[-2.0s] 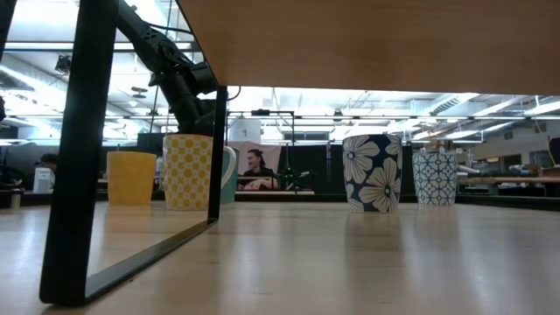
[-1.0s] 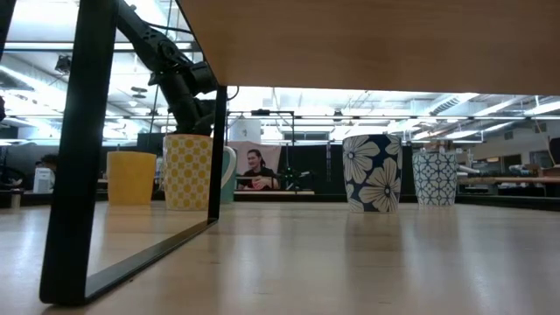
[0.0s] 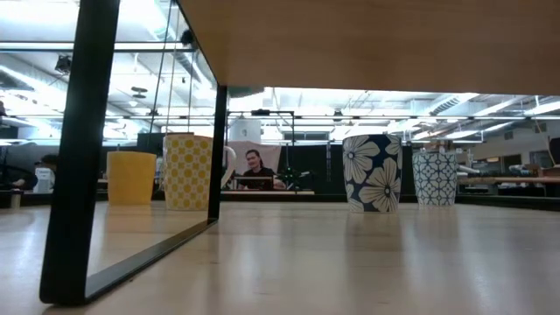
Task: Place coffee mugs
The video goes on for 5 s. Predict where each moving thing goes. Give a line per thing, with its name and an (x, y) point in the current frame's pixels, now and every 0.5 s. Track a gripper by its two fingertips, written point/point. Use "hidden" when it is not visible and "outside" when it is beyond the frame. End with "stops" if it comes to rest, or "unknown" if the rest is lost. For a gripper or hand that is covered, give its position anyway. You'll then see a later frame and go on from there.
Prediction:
robot's left gripper: (230, 54)/(231, 52) outside outside outside outside outside outside outside outside outside outside
robot's right gripper: (363, 25)/(362, 33) (369, 15)/(367, 24) (370, 21)/(368, 29) (366, 19)/(365, 27) (365, 18)/(363, 26) (365, 18)/(364, 26) (365, 18)/(364, 26) outside outside outside outside

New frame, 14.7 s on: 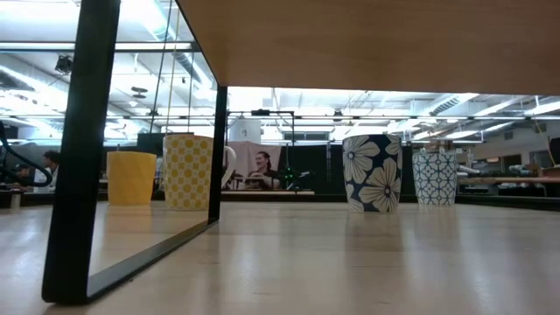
blue mug with white flowers: (373, 172) (373, 172) (373, 172) (373, 172) (373, 172) (373, 172) (373, 172) (373, 172) (373, 172) (376, 170) (379, 157)
robot's left gripper: outside outside outside outside (174, 63)/(170, 55) (193, 82)/(191, 75) stops
robot's right gripper: outside outside outside outside (353, 50)/(357, 57) (383, 98)/(390, 103) (385, 121)/(394, 126) (386, 127)/(397, 132) (383, 130)/(393, 135) (386, 160)/(393, 162) (388, 150)/(390, 151)

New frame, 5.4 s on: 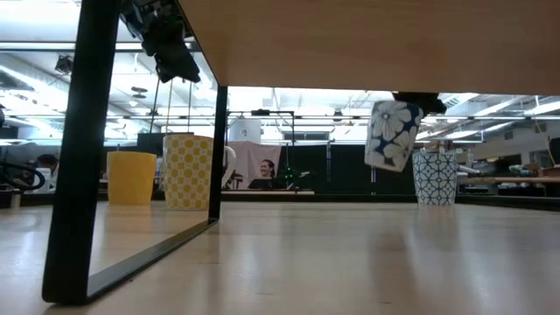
blue mug with white flowers: (392, 136) (413, 130) (426, 159) (422, 174) stops
robot's right gripper: (399, 128)/(400, 129) (413, 119)/(413, 120) (415, 154)/(413, 154) (411, 165)/(409, 165) (410, 163)/(404, 164) (407, 156)/(400, 158) (412, 107)/(408, 109) (428, 90)/(439, 95) (442, 107)/(460, 110) (442, 130)/(460, 131) (437, 154)/(455, 155)

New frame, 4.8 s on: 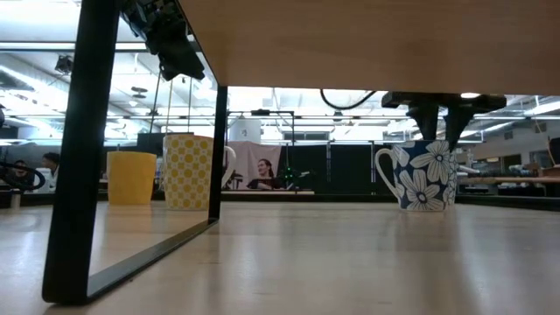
blue mug with white flowers: (419, 175) (419, 175) (420, 173) (406, 116) (396, 70) hidden hidden hidden hidden hidden hidden
robot's right gripper: (434, 145)/(453, 146) (440, 163)/(457, 163) (446, 166)/(452, 166) (457, 135)/(460, 135) (409, 44)/(411, 45) outside outside outside outside outside outside

